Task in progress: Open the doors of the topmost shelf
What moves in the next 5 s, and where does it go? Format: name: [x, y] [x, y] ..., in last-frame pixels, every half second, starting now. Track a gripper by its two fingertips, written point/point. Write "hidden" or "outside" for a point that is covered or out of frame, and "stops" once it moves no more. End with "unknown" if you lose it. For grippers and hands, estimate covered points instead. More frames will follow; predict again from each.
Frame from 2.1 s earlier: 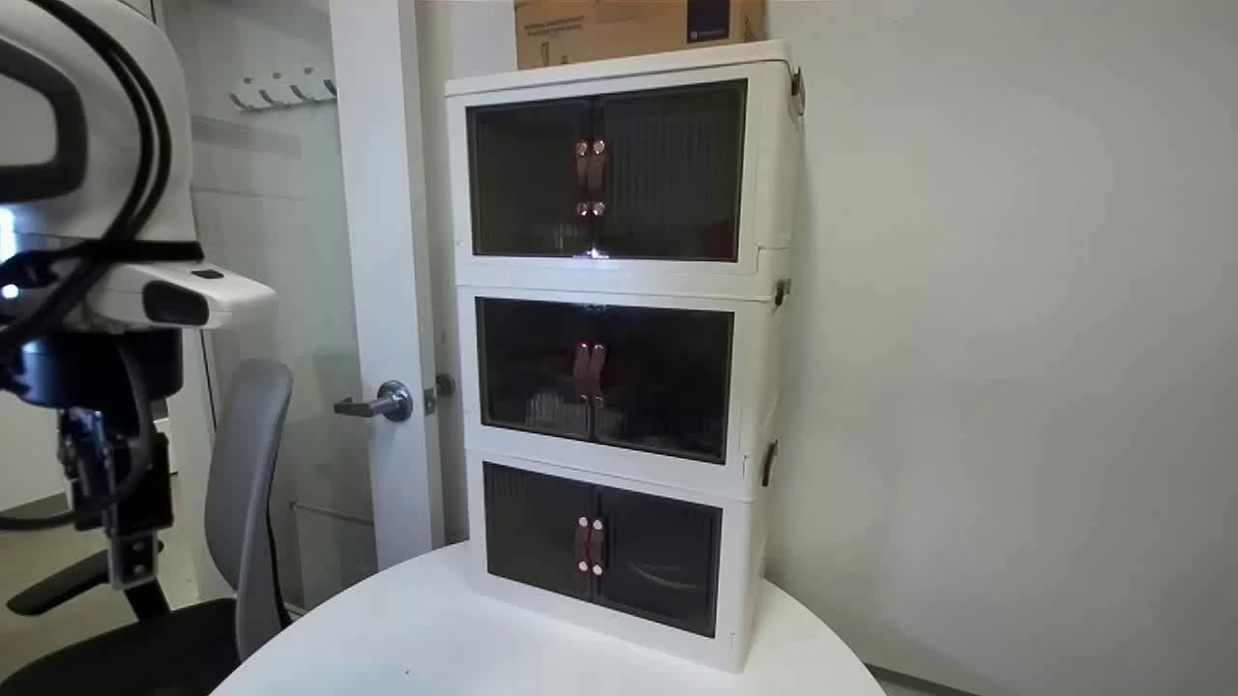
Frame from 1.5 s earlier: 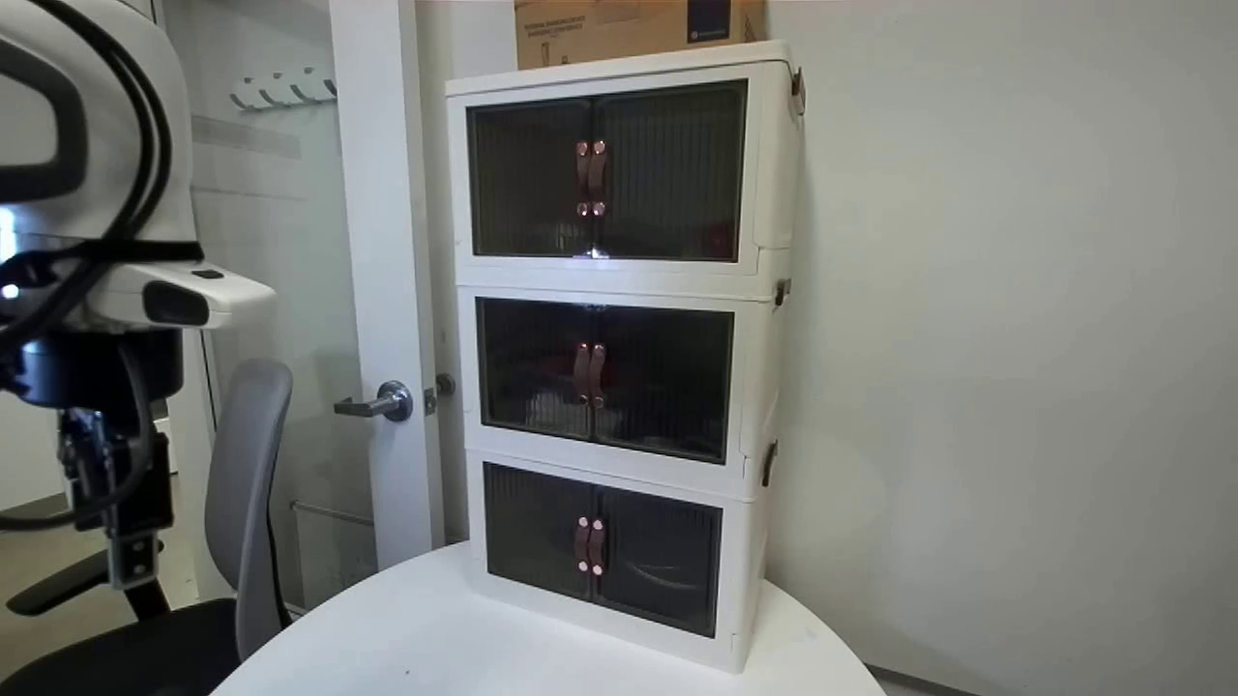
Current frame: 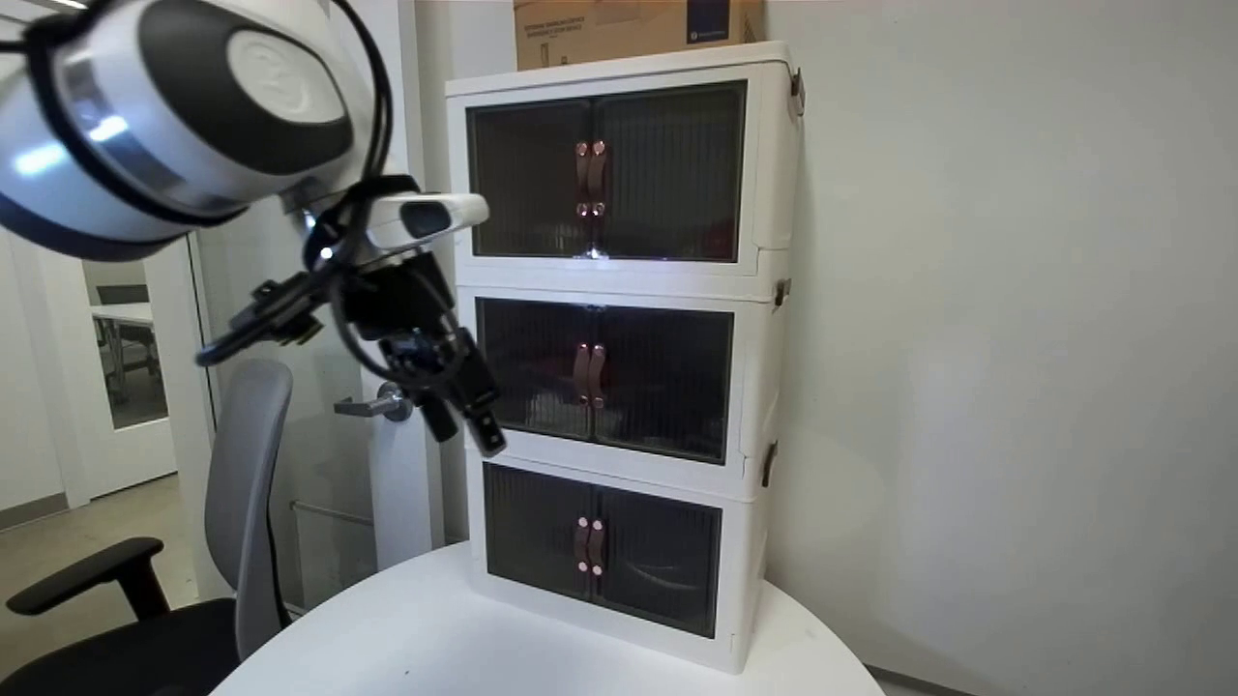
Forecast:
gripper: [496, 454]/[452, 440] [572, 340]/[545, 340] [555, 260]/[545, 259] [576, 243]/[566, 233] [585, 226]/[576, 213] [591, 208]/[583, 195] [601, 189]/[594, 178] [599, 189]/[594, 183] [592, 187]/[589, 185] [554, 177]/[564, 182] [508, 172]/[522, 180]

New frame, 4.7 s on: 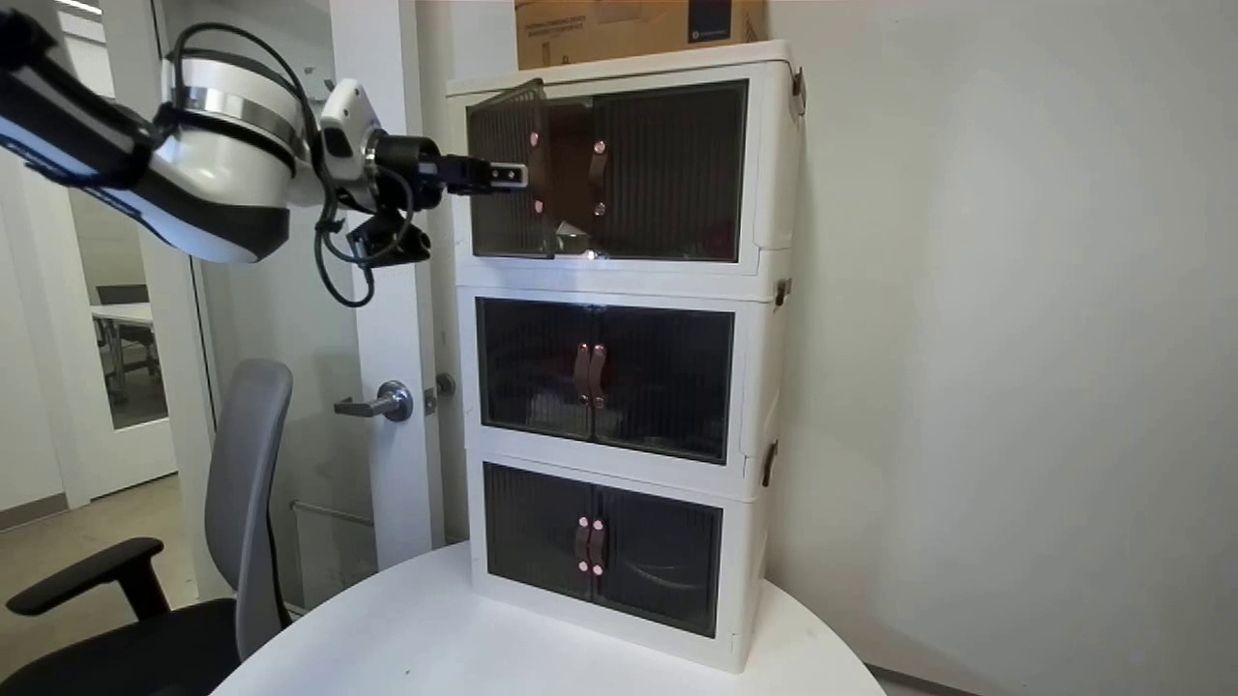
dark translucent left-hinged door: [509, 172] [506, 171] [503, 171] [500, 170] [486, 169] [476, 167] [469, 166] stops
gripper: [531, 174]/[544, 181] [492, 188]/[500, 191] [428, 260]/[415, 252] [415, 278]/[383, 261] [431, 345]/[390, 315] [372, 397]/[334, 364] [505, 316]/[439, 308] [589, 160]/[498, 178] [655, 154]/[565, 156] [660, 199]/[582, 185] [654, 217]/[580, 200]

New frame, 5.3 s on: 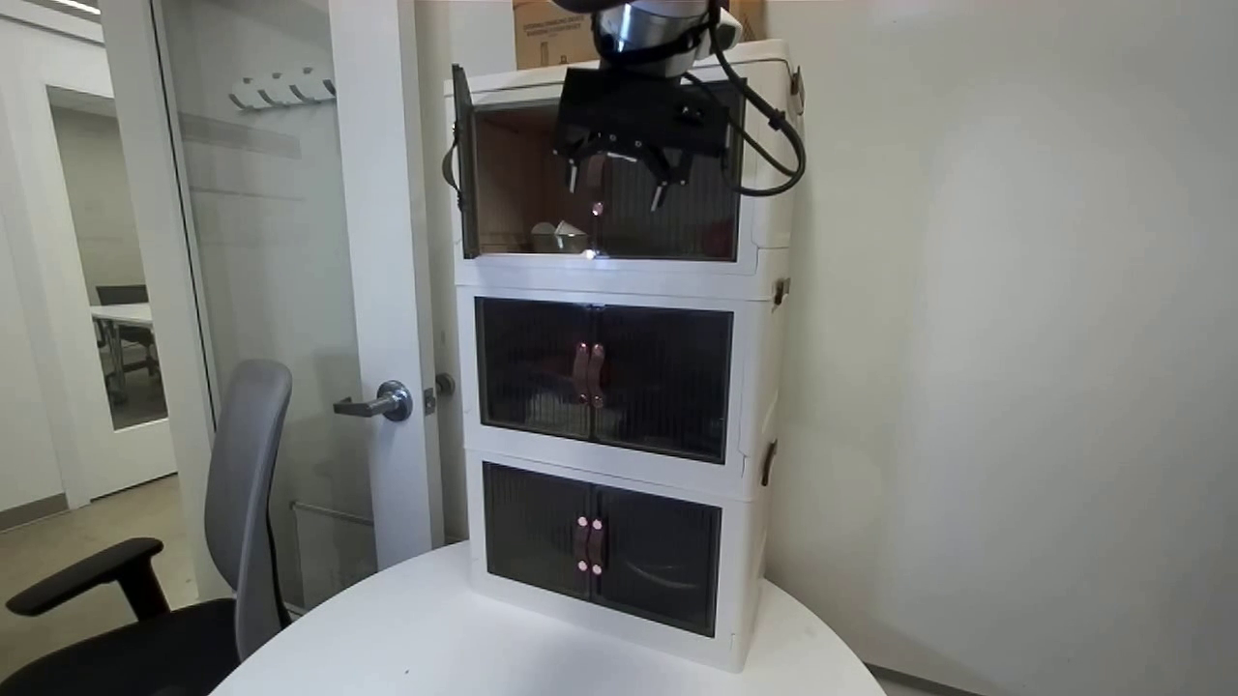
gripper: [654, 212]/[581, 196] [654, 212]/[581, 196] [654, 212]/[581, 196] [649, 212]/[576, 196] [636, 185]/[566, 179] [633, 190]/[565, 178] [631, 176]/[564, 161] [599, 182]/[534, 164] [598, 186]/[533, 168] [591, 189]/[526, 168] [588, 184]/[520, 161]

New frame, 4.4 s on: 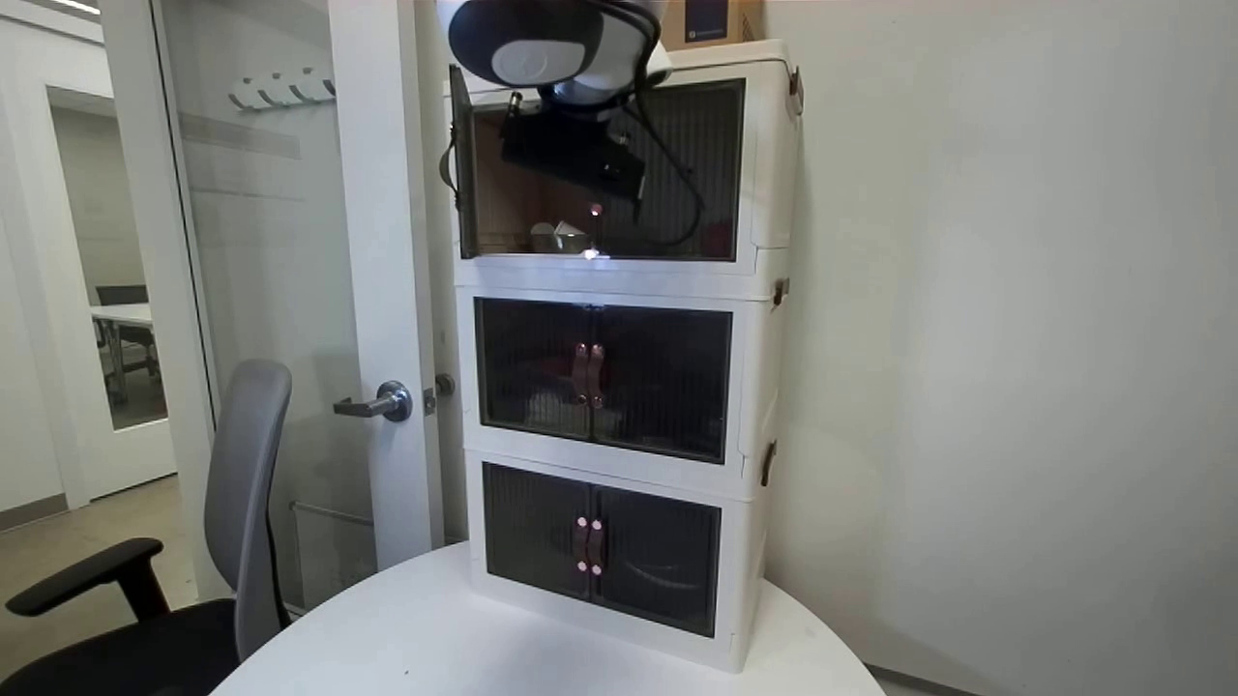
gripper: [591, 190]/[526, 169] [588, 185]/[521, 163] [594, 167]/[522, 145] [623, 124]/[542, 112] [688, 120]/[602, 135] [667, 21]/[584, 57] [643, 34]/[568, 58] [639, 61]/[574, 73] [650, 80]/[588, 96] [695, 19]/[639, 72] outside/[694, 2]

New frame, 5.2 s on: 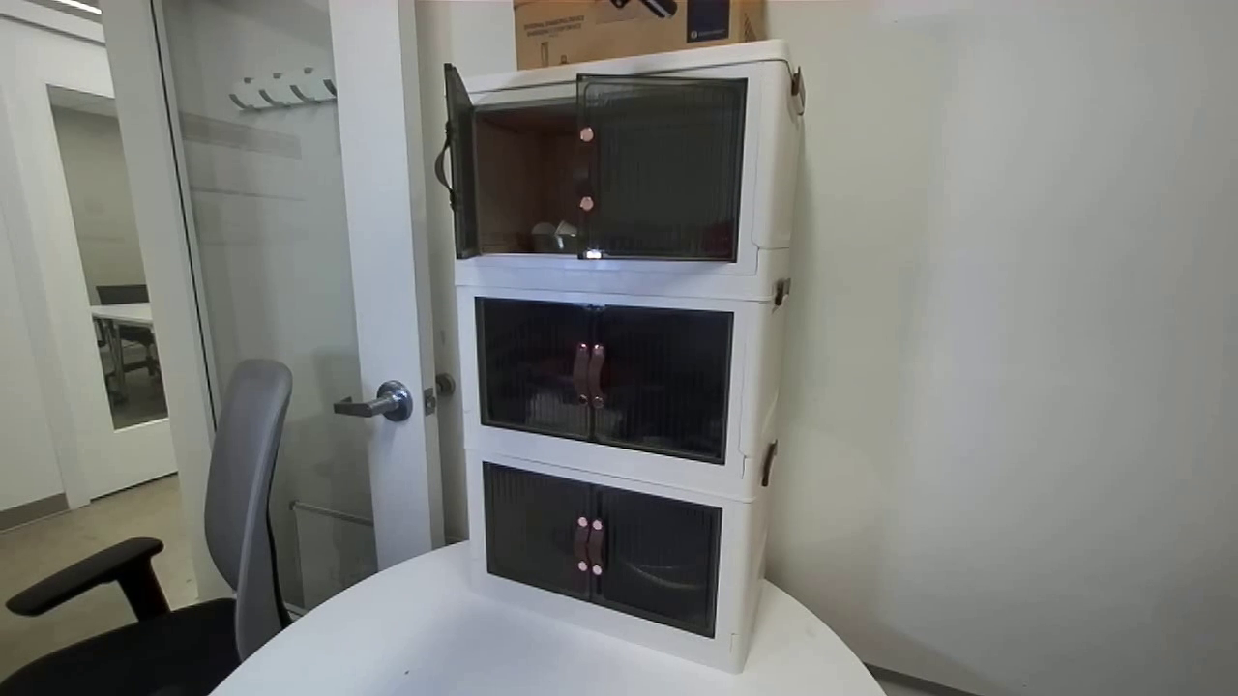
dark translucent right-hinged door: [662, 168] [662, 168] [663, 166] [665, 164] [691, 159] [716, 154] [731, 151] stops
gripper: outside/[682, 6] outside/[592, 12] [590, 80]/[528, 82] [598, 105]/[535, 111] [673, 74]/[605, 106] [732, 40]/[659, 91] outside/[588, 31] outside outside/[491, 9] outside/[500, 33] outside/[501, 32]

